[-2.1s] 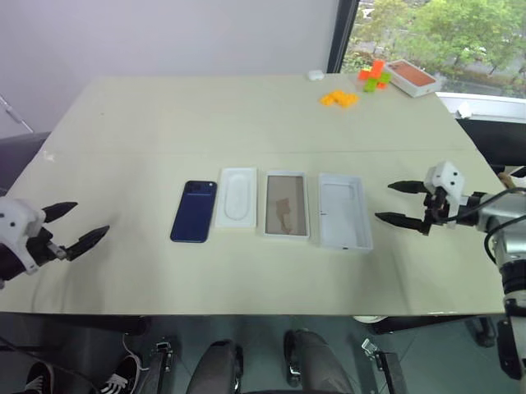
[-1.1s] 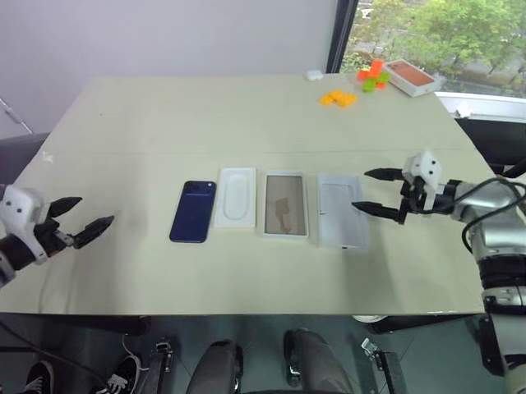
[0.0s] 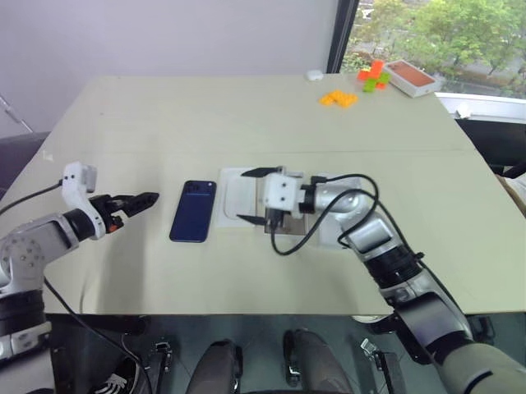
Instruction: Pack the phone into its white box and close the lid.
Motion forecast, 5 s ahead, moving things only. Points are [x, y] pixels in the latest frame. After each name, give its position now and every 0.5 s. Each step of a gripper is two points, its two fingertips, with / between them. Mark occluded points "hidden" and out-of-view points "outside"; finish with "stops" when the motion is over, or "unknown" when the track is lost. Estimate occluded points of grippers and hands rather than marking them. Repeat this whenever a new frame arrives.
left gripper: [153, 197]/[159, 194] [168, 188]/[173, 184] [210, 182]/[215, 178] [227, 184]/[233, 180] [232, 192]/[244, 186] [230, 196]/[245, 191] [228, 199]/[247, 195] [224, 197]/[233, 192] [222, 201]/[227, 198] [227, 202]/[232, 200] [228, 202]/[230, 200]
right gripper: [240, 175]/[236, 216] [238, 174]/[232, 215] [261, 165]/[253, 204] [276, 165]/[267, 203] [279, 164]/[269, 201] [279, 164]/[269, 201] [279, 163]/[269, 200] [279, 167]/[270, 204] stops

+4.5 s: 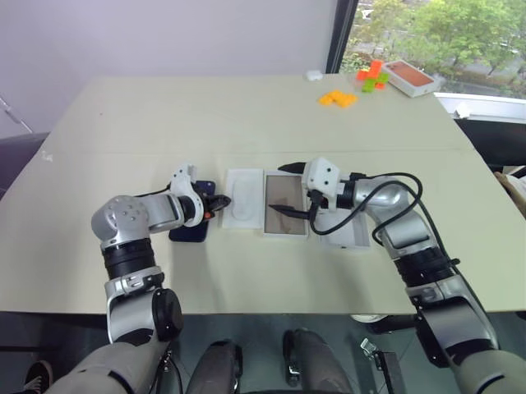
white insert tray: [243, 199] [244, 198] [242, 175] [276, 185] [289, 193] [288, 198] stops
left gripper: [227, 202]/[232, 200] [228, 202]/[230, 200] [225, 181]/[228, 179] [259, 188]/[261, 187] [259, 184]/[264, 183] [226, 161]/[237, 163] [200, 151]/[214, 155] [199, 154]/[213, 159] [198, 158]/[212, 163] stops
right gripper: [277, 168]/[268, 205] [277, 168]/[268, 205] [302, 165]/[292, 200] [327, 180]/[320, 213] [328, 183]/[322, 211] [303, 180]/[297, 197] [285, 178]/[282, 184] [285, 193]/[283, 208] [286, 208]/[284, 232] [289, 223]/[287, 251] [285, 223]/[283, 243]

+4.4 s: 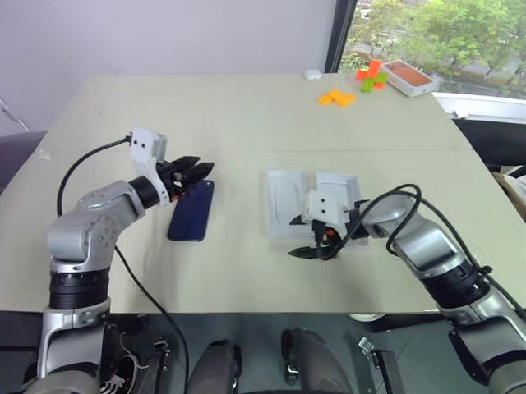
white insert tray: [288, 203] [288, 202] [288, 201] [275, 204] [267, 206] stops
white box base with brown interior: [288, 204] [288, 203] [288, 202] [275, 205] [267, 208] stops
left gripper: [200, 158]/[215, 163] [199, 159]/[214, 164] [199, 160]/[214, 165] [197, 160]/[212, 165] [171, 168]/[183, 169] [159, 186]/[166, 184] [176, 198]/[185, 194] [179, 204]/[189, 197] [179, 208]/[191, 201] [179, 211]/[192, 205] [185, 215]/[198, 209]
right gripper: [289, 223]/[288, 253] [286, 223]/[284, 245] [282, 223]/[280, 237] [272, 221]/[266, 240] [249, 191]/[238, 219] [217, 171]/[210, 206] [215, 184]/[209, 212] [218, 194]/[211, 219] [218, 196]/[210, 221] stops

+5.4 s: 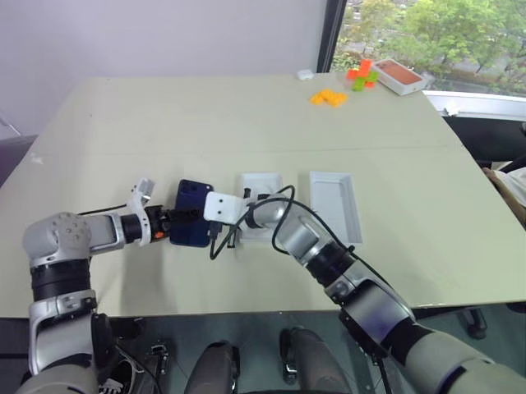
dark blue phone: [192, 213] [193, 212] [185, 210] [210, 191] [249, 192] [269, 202] [271, 206] stops
left gripper: [192, 218]/[202, 213] [190, 218]/[196, 215] [183, 216]/[186, 214] [208, 198]/[211, 195] [244, 198]/[247, 195] [258, 206]/[269, 197] [253, 202]/[268, 193] [224, 186]/[243, 186] [200, 172]/[223, 185] [200, 175]/[220, 193] [213, 185]/[229, 199]
right gripper: [214, 199]/[208, 226] [215, 198]/[210, 225] [219, 181]/[207, 206] [267, 185]/[260, 219] [309, 183]/[302, 220] [322, 178]/[311, 214] [320, 175]/[309, 209] [315, 170]/[302, 201] [308, 181]/[295, 200] [302, 179]/[288, 190] [300, 182]/[288, 189]

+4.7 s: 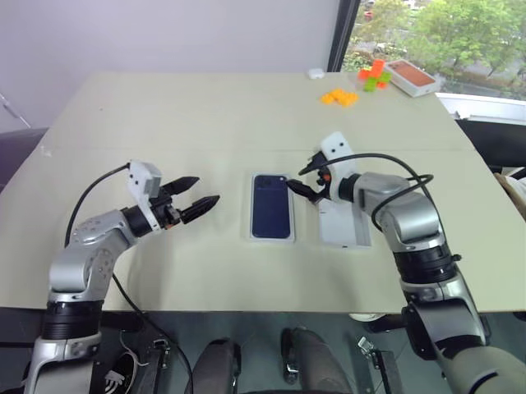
dark blue phone: [270, 207] [273, 208] [275, 208] [281, 214] stops
white box base with brown interior: [271, 208] [273, 209] [275, 210] [281, 215] stops
left gripper: [200, 178]/[219, 196] [223, 190]/[235, 201] [245, 202]/[251, 205] [256, 209]/[260, 211] [259, 210]/[262, 212] [261, 211]/[264, 212] [255, 198]/[260, 200] [226, 181]/[243, 196] [209, 182]/[227, 204] [209, 181]/[228, 201] [210, 179]/[230, 198]
right gripper: [300, 172]/[285, 181] [300, 189]/[290, 194] [299, 205]/[296, 208] [306, 214]/[303, 215] [309, 215]/[306, 217] [310, 215]/[308, 217] [315, 212]/[307, 217] [321, 185]/[305, 200] [334, 185]/[316, 200] [334, 205]/[306, 212] [336, 204]/[312, 209]

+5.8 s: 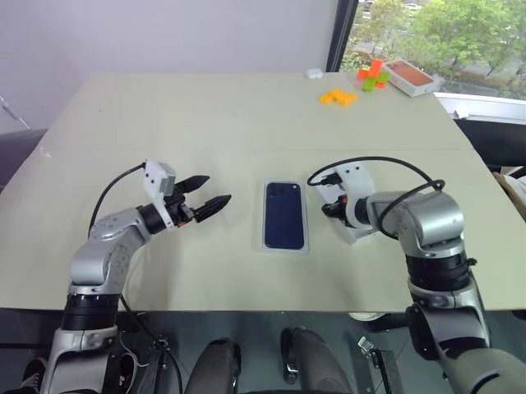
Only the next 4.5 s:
white box lid: [348, 207] [346, 207] [343, 205] [342, 174] [299, 152] [266, 155] [252, 182] [245, 195] [246, 201] [249, 200]
left gripper: [210, 176]/[231, 195] [212, 177]/[234, 195] [213, 177]/[236, 195] [211, 174]/[234, 192] [202, 170]/[225, 186] [197, 169]/[220, 184] [199, 171]/[222, 186] [203, 175]/[226, 190] [219, 183]/[235, 193] [235, 191]/[241, 194]
right gripper: [332, 206]/[322, 209] [334, 213]/[323, 217] [333, 214]/[328, 217] [321, 176]/[318, 176] [289, 152]/[286, 150] [262, 152]/[260, 148] [248, 176]/[245, 172] [242, 188]/[238, 184] [244, 196]/[240, 192] [251, 203]/[245, 190]

